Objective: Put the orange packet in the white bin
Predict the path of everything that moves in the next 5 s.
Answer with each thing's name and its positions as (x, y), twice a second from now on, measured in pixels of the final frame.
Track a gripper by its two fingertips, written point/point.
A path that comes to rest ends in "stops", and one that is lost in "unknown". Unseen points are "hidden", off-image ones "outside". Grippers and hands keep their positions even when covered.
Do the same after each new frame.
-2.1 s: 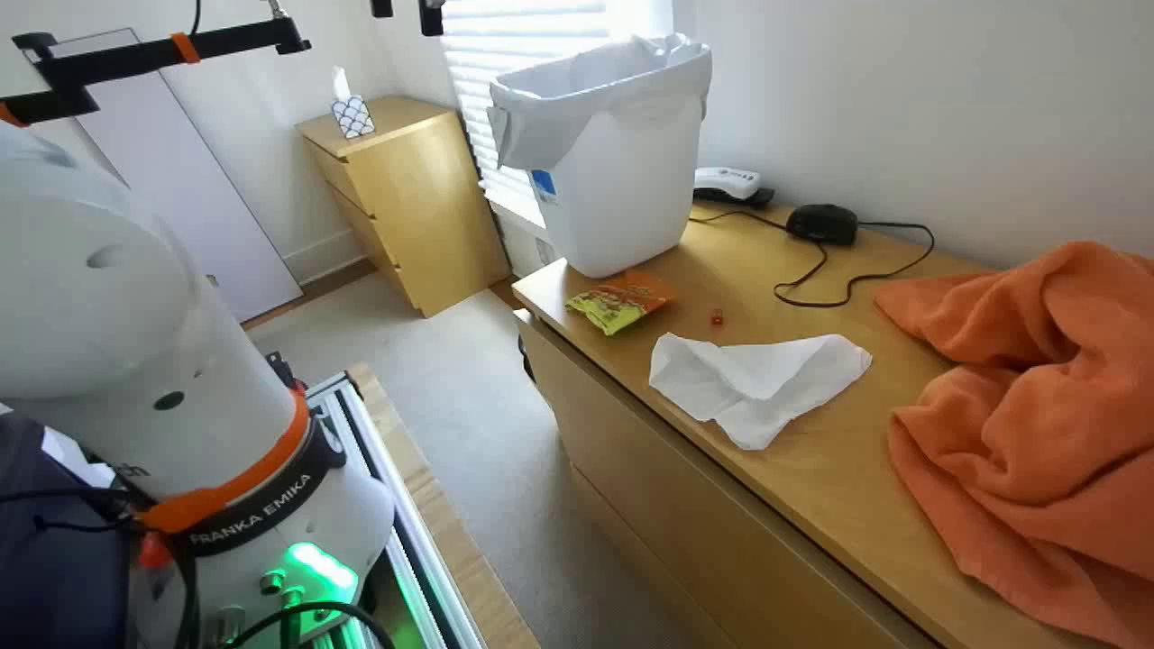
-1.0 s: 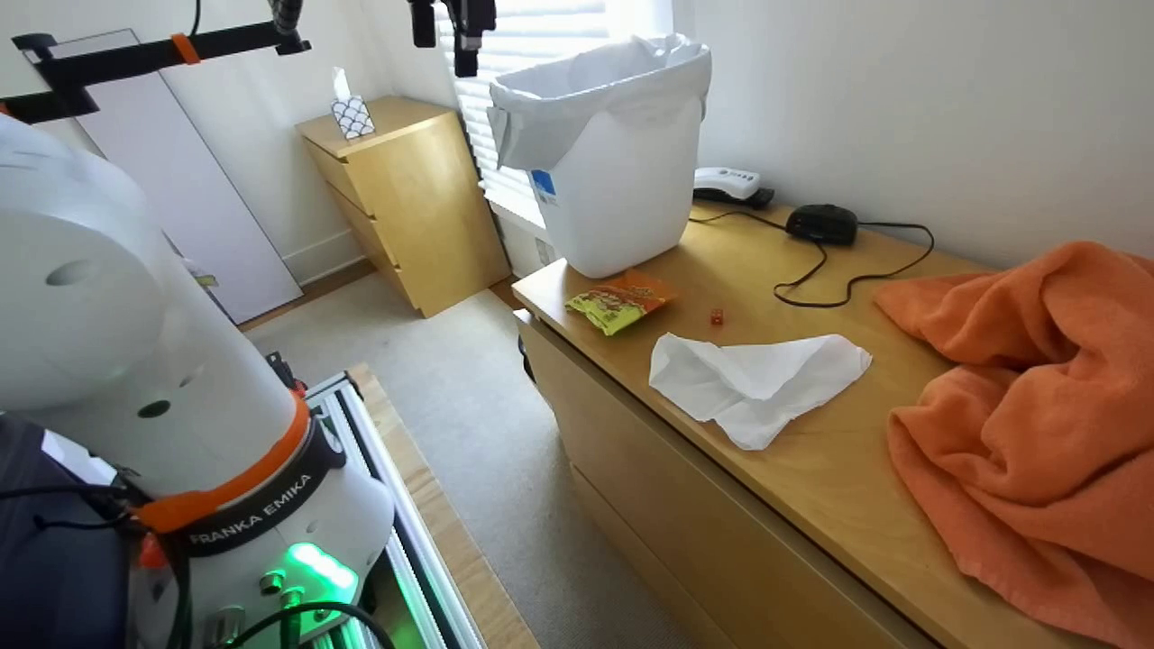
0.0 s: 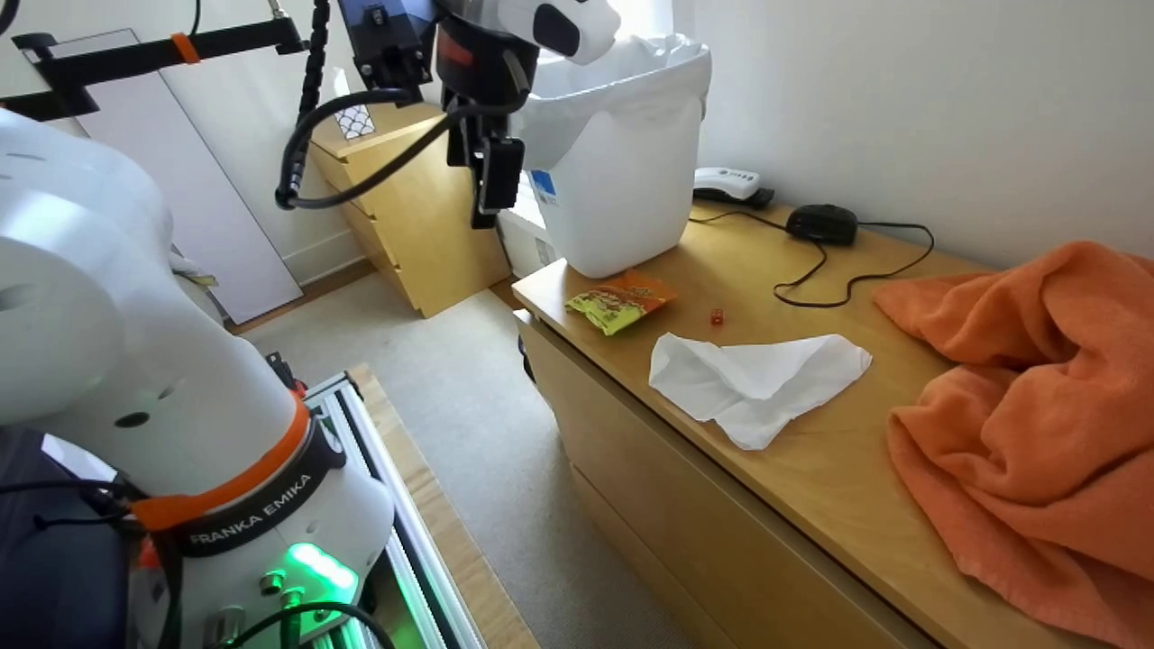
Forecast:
gripper: (482, 227)/(458, 170) (482, 226)/(458, 168) (514, 287)/(497, 214) (572, 354)/(551, 271) (574, 363)/(554, 282) (612, 329)/(592, 257) (635, 327)/(615, 263) (641, 343)/(621, 284) (642, 340)/(631, 305) stops

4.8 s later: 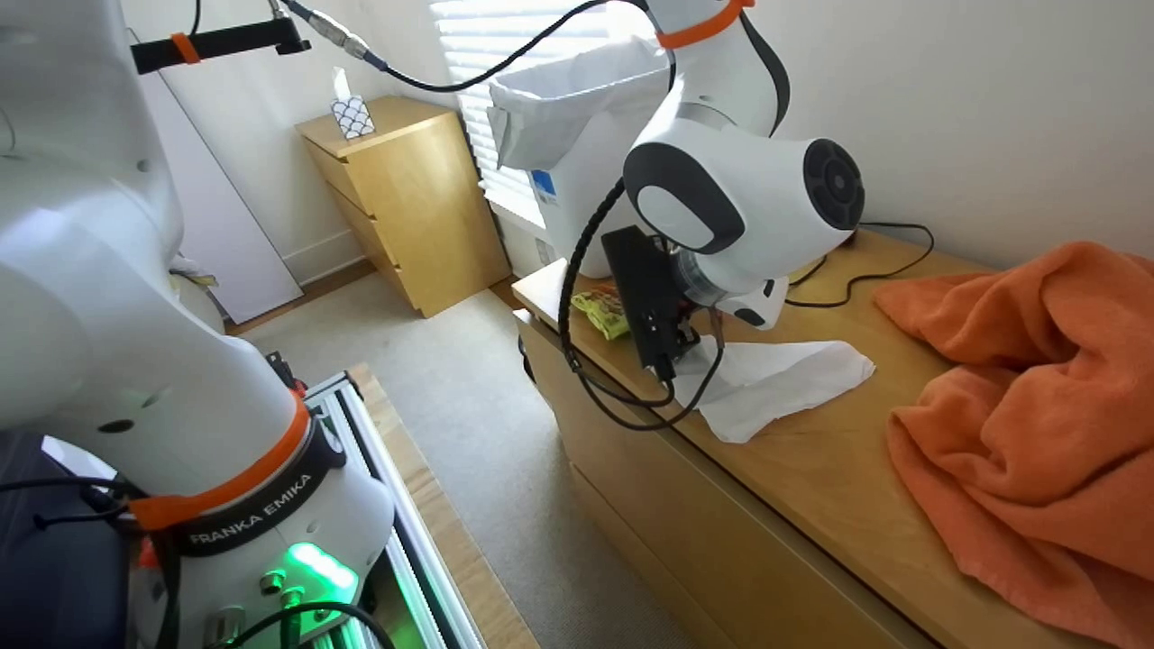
orange and yellow snack packet: (627, 306) (635, 304) (644, 299) (663, 278) (683, 222) (685, 201) (714, 112) (670, 16) (593, 2) hidden hidden
gripper: (643, 337)/(627, 289) (642, 330)/(637, 315) (642, 316)/(642, 315) (663, 290)/(663, 289) (691, 224)/(691, 224) (692, 206)/(692, 205) (729, 109)/(729, 109) outside outside outside outside

